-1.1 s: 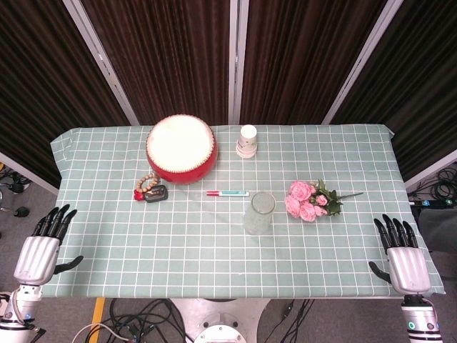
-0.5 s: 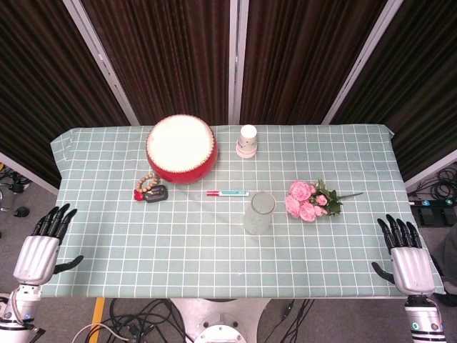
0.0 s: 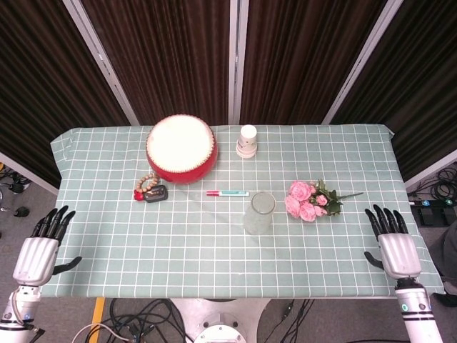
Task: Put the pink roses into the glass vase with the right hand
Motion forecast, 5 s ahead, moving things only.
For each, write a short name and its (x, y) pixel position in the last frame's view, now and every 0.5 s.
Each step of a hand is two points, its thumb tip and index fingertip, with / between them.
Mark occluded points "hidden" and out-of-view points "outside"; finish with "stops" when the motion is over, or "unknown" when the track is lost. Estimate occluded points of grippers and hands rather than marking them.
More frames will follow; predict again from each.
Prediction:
pink rose bouquet: (314, 200) (314, 200) (314, 200) (313, 199) (311, 199) (314, 199) (316, 184) (305, 168) (293, 167) (284, 171) (277, 175)
left robot hand: (81, 258)/(75, 212) (76, 258)/(69, 212) (74, 258)/(66, 212) (72, 260)/(65, 214) (70, 262)/(62, 215) (71, 261)/(64, 215) (72, 261)/(66, 214) (74, 260)/(68, 214) (73, 261)/(68, 213) (72, 261)/(65, 214) (69, 261)/(63, 214)
right robot hand: (365, 252)/(366, 209) (333, 225)/(325, 186) (318, 221)/(308, 182) (311, 215)/(301, 177) (307, 210)/(296, 175) (309, 204)/(301, 181) (318, 193)/(308, 166) (316, 186)/(299, 144) (305, 191)/(287, 142) (293, 195)/(278, 147) (284, 198)/(271, 152)

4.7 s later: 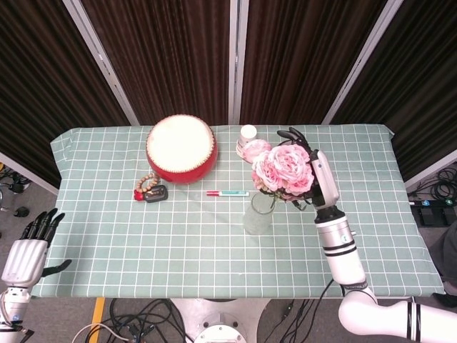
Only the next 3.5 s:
pink rose bouquet: (281, 172) (275, 177) (268, 184) (263, 188) (259, 189) (260, 198) (261, 202) (261, 202)
right robot hand: (289, 196)/(275, 149) (281, 199)/(268, 154) (273, 203)/(261, 163) (266, 206)/(256, 165) (262, 208)/(257, 161) (278, 210)/(285, 154) (321, 224)/(328, 175) (371, 259)/(376, 216)

